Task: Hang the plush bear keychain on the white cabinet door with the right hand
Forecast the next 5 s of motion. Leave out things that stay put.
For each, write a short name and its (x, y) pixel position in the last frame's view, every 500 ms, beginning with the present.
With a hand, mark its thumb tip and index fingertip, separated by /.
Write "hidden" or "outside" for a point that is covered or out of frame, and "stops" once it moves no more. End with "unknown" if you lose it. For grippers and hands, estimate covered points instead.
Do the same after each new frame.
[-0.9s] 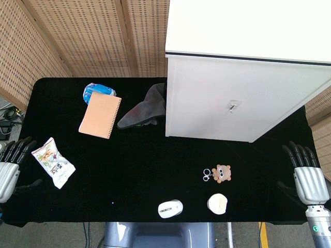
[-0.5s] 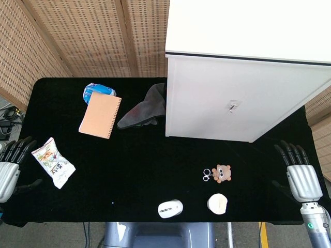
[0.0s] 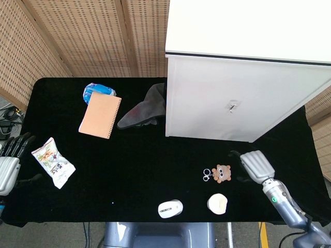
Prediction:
brown plush bear keychain: (219, 174) (219, 174) (219, 174) (219, 174) (219, 174) (219, 174) (216, 173) (204, 170) (208, 157) (219, 141) (225, 129)
right robot hand: (237, 178)/(229, 155) (218, 171)/(213, 159) (208, 171)/(207, 165) (205, 172)/(204, 167) (205, 172)/(204, 169) (205, 173)/(204, 170) (203, 172)/(202, 169) (201, 164)/(200, 161) (210, 148)/(210, 146) (226, 132)/(226, 129) (235, 120)/(234, 116)

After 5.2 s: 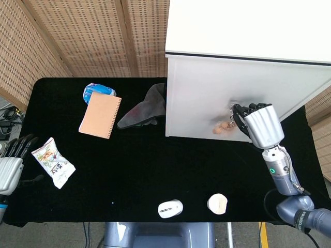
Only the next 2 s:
right robot hand: (234, 116)/(234, 112) (231, 115)/(230, 111) (229, 114)/(228, 110) (230, 113)/(232, 109) (238, 116)/(245, 115)

